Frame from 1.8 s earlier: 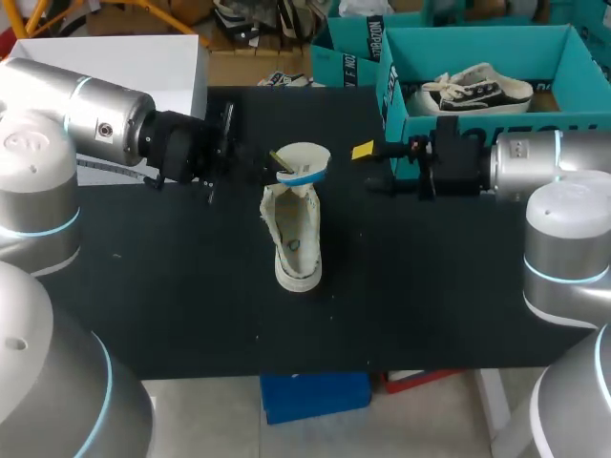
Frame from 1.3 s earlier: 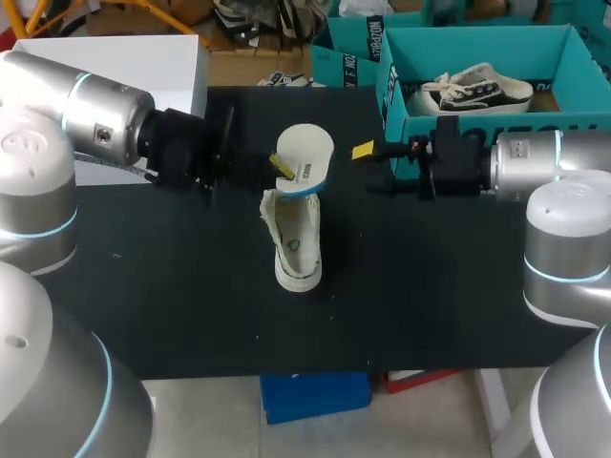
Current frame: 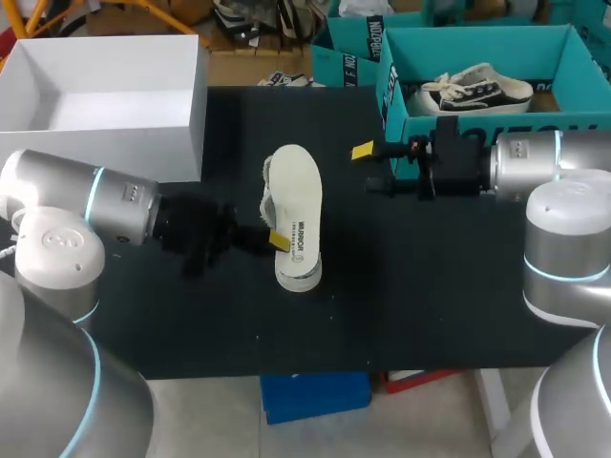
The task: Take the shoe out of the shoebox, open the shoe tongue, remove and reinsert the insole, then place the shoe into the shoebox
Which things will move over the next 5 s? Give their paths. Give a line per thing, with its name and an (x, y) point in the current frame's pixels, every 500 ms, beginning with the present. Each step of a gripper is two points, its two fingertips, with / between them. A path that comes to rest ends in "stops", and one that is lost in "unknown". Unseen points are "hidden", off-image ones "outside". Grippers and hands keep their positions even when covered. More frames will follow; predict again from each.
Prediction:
white insole with blue underside: (296, 210) (305, 197) stops
robot's left gripper: (289, 248)/(288, 248) (299, 235)/(298, 236) (298, 235)/(298, 236) (298, 235)/(298, 236) (298, 235)/(298, 236) (298, 235)/(298, 236) (298, 235)/(298, 236) (298, 235)/(298, 236) (299, 233)/(297, 236) (299, 206)/(277, 232) (316, 194)/(274, 217)
robot's right gripper: (352, 155)/(363, 183) (352, 155)/(363, 183) (352, 155)/(363, 183) (346, 155)/(352, 181) (333, 155)/(338, 181) (319, 164)/(327, 190) (312, 171)/(318, 196) (310, 182)/(313, 190) stops

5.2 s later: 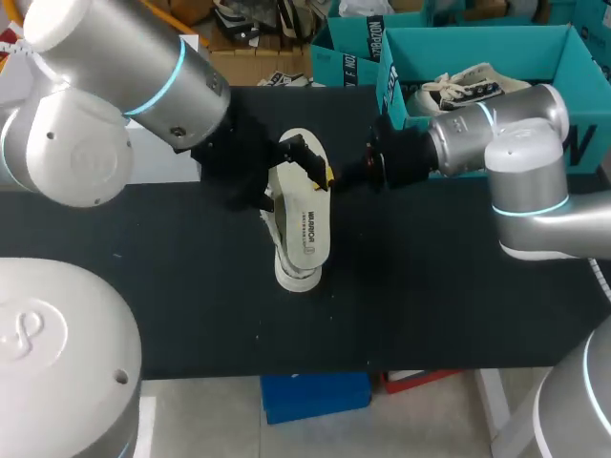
robot's left gripper: (326, 187)/(278, 207) (341, 188)/(284, 198) (343, 190)/(285, 195) (345, 189)/(287, 194) (339, 164)/(283, 169) (334, 120)/(279, 126) (328, 102)/(276, 108) (329, 96)/(279, 103) (337, 109)/(286, 116) (335, 147)/(281, 154) (337, 192)/(281, 198)

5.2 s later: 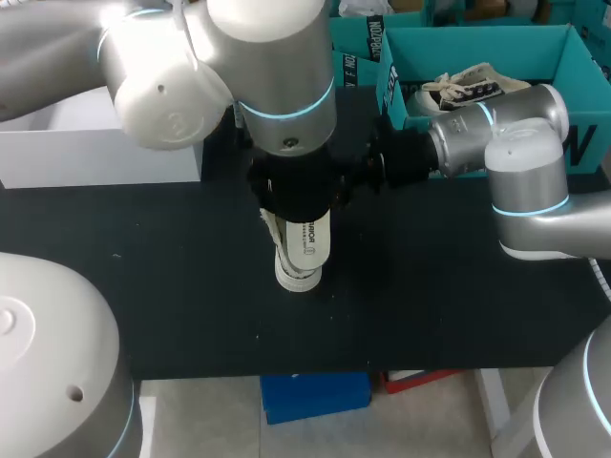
robot's left gripper: (340, 206)/(283, 211) (346, 204)/(290, 213) (318, 185)/(267, 204) (281, 178)/(243, 203) (271, 171)/(256, 204) (263, 173)/(268, 206) (266, 179)/(272, 211) (281, 176)/(285, 199) (296, 176)/(297, 189) (304, 181)/(304, 182) (299, 190)/(299, 192)
robot's right gripper: (311, 186)/(312, 187) (311, 186)/(312, 187) (311, 186)/(312, 187) (311, 186)/(312, 187) (311, 186)/(312, 187) (311, 186)/(312, 187) (311, 186)/(312, 187) (311, 186)/(312, 187) (311, 186)/(312, 187) (312, 185)/(312, 187) (319, 177)/(328, 196)

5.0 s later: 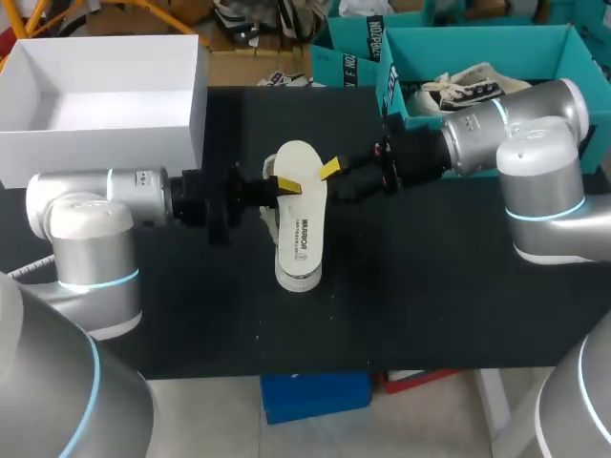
white insole with blue underside: (300, 207) (274, 231) (259, 248) (251, 258) (248, 261) (250, 261) (263, 260) (274, 257) (278, 254) (285, 251) (287, 246)
robot's left gripper: (299, 190)/(299, 192) (273, 214)/(273, 216) (260, 230)/(259, 233) (252, 241)/(251, 244) (250, 245)/(249, 247) (256, 244)/(254, 246) (268, 248)/(266, 250) (281, 246)/(279, 248) (285, 247)/(283, 249) (290, 241)/(288, 243) (290, 237)/(288, 238)
robot's right gripper: (319, 177)/(328, 196) (339, 173)/(354, 198) (361, 180)/(382, 206) (377, 184)/(402, 213) (380, 191)/(406, 220) stops

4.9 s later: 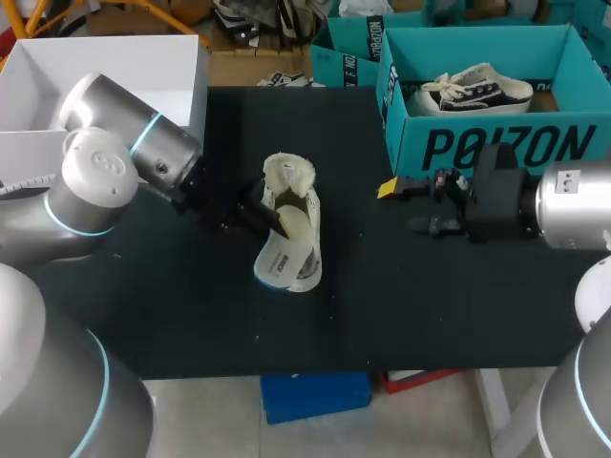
white insole with blue underside: (286, 246) (291, 244) (296, 248) (296, 248) (300, 242) (300, 236) (301, 232) (301, 226) (300, 227) (301, 225) (302, 222)
robot's left gripper: (289, 237)/(288, 239) (296, 232)/(291, 237) (307, 228)/(291, 246) (299, 241)/(285, 255) (294, 250)/(293, 251) (295, 242)/(294, 243) (296, 239)/(295, 240) (293, 233)/(292, 234) (308, 228)/(291, 247) (301, 245)/(296, 249) (301, 242)/(299, 243)

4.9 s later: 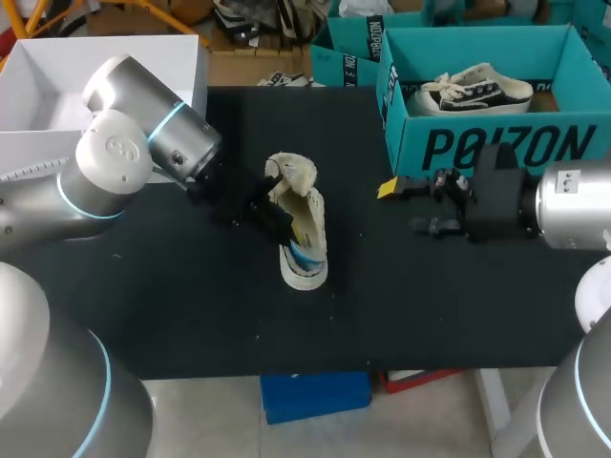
robot's left gripper: (301, 243)/(299, 244) (301, 239)/(300, 240) (300, 236)/(298, 238) (312, 224)/(294, 239) (299, 228)/(289, 235) (286, 236)/(286, 236) (292, 242)/(292, 242) (297, 251)/(297, 251) (307, 258)/(307, 258) (310, 240)/(310, 240) (292, 244)/(292, 244)

